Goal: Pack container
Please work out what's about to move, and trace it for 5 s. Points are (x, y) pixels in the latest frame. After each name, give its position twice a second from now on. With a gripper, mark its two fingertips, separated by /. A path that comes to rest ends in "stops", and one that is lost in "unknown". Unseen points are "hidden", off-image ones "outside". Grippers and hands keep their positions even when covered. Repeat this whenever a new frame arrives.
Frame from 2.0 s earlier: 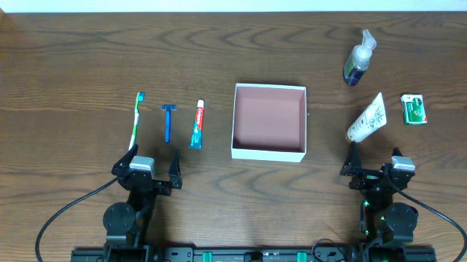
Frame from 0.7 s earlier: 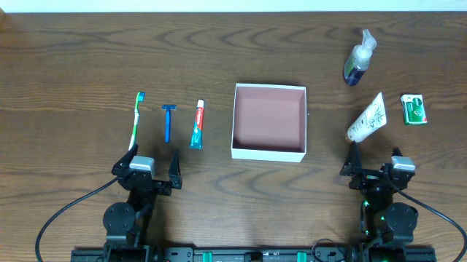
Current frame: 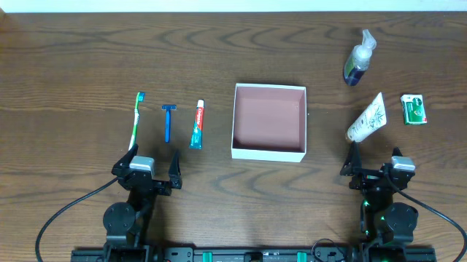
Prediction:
robot's left gripper: (136, 146)/(175, 152) (143, 145)/(182, 155) (160, 147)/(196, 166) (149, 125)/(188, 140) (91, 93)/(136, 88) (89, 108)/(126, 97) (101, 110)/(136, 105) (107, 116)/(140, 113) (110, 118)/(142, 116) stops

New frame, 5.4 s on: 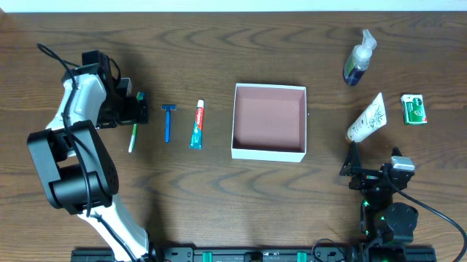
robot's left gripper: (114, 121)/(146, 119) (120, 119)/(152, 118) (120, 120)/(152, 119) (121, 121)/(152, 120) (122, 125)/(154, 124) stops

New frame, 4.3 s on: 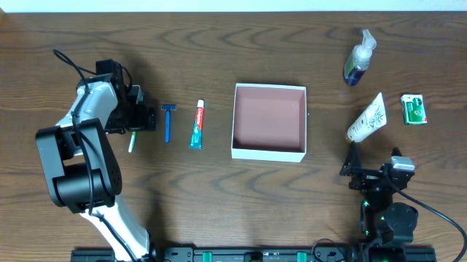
green and white toothbrush: (136, 122) (136, 122) (136, 122) (136, 121) (137, 120) (181, 114) (225, 108) (260, 104) (259, 110) (258, 115) (257, 119)
robot's left gripper: (121, 126)/(152, 125) (121, 128)/(153, 127) (123, 125)/(151, 125) (135, 123)/(138, 123) (135, 120)/(136, 120) (172, 75)/(173, 75) (246, 111)/(247, 111) (260, 107)/(261, 107) (260, 113)/(260, 113) (259, 116)/(260, 116) (258, 118)/(259, 119)

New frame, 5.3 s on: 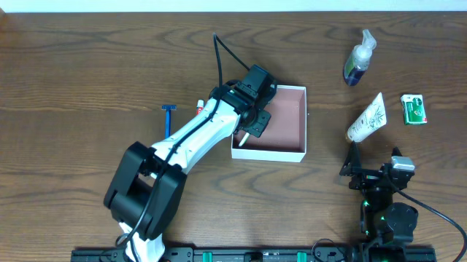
robot's left gripper: (258, 121)/(259, 121) (255, 122)/(259, 125) (255, 123)/(259, 125) (263, 117)/(264, 118) (263, 102)/(271, 108) (173, 82)/(201, 88) (179, 107)/(202, 111) (181, 115)/(203, 119) (182, 116)/(204, 119) (188, 116)/(209, 120) (188, 116)/(210, 119)

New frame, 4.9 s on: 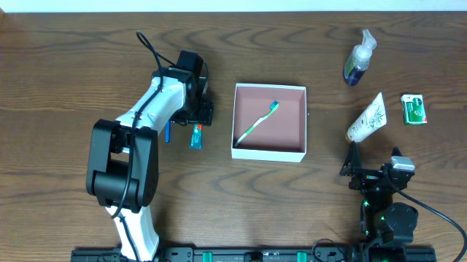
red and teal toothpaste tube: (198, 125) (198, 125) (198, 125) (198, 125) (198, 125) (197, 125) (197, 124) (201, 107) (229, 91) (258, 107) (257, 114)
robot's left gripper: (188, 116)/(210, 119) (188, 119)/(209, 122) (188, 120)/(209, 122) (188, 117)/(210, 120) (188, 120)/(210, 123) (194, 120)/(204, 122) (198, 120)/(200, 121) (197, 99)/(197, 99) (244, 92)/(245, 92) (263, 105)/(263, 105) (262, 110)/(263, 110)

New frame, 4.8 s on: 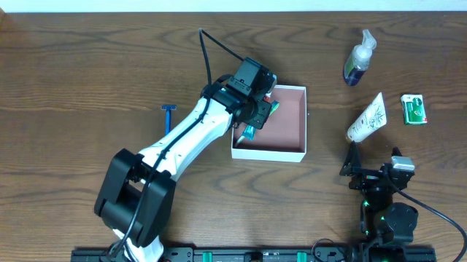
red and teal toothpaste tube: (258, 115) (255, 113) (252, 114) (254, 119) (260, 122) (264, 122) (268, 122) stops
robot's left gripper: (262, 110)/(263, 111) (257, 107)/(258, 108) (254, 110)/(257, 111) (253, 112)/(256, 112) (251, 111)/(258, 113) (252, 110)/(259, 111) (206, 87)/(217, 88) (155, 101)/(165, 101) (164, 114)/(173, 114) (166, 121)/(175, 121) (165, 120)/(173, 120)

